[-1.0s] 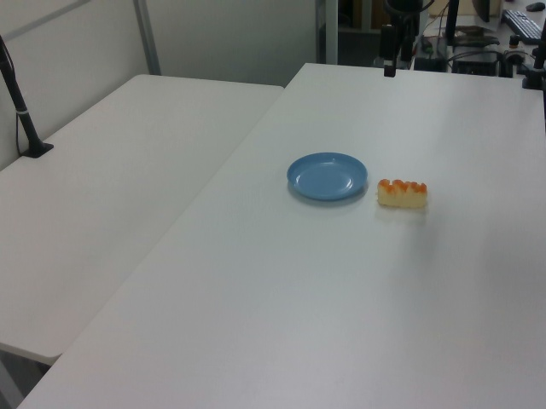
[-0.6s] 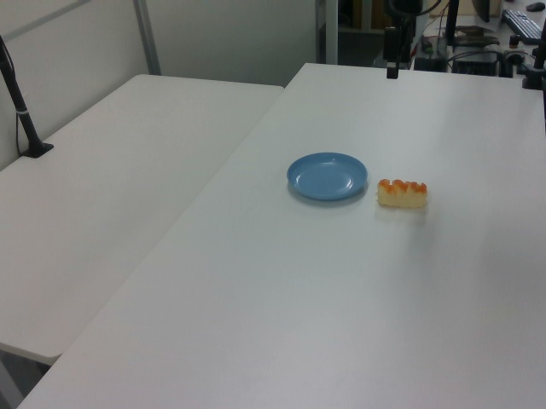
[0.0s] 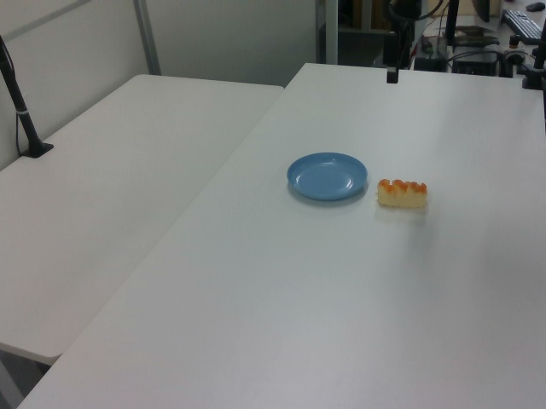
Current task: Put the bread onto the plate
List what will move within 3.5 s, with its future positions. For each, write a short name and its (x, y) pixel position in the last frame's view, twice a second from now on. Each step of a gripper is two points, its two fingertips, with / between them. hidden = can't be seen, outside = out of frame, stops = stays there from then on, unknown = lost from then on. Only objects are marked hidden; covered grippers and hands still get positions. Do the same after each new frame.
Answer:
yellow bread with orange top: (402, 194) (402, 194) (402, 194) (402, 195) (395, 177) (367, 145) (333, 153) (322, 170)
gripper: (403, 68)/(392, 83) (402, 83)/(392, 99) (399, 144)/(392, 165) (402, 179)/(400, 202) (396, 183)/(395, 191) (370, 134)/(368, 140) (329, 154)/(325, 162) (324, 142)/(312, 161)

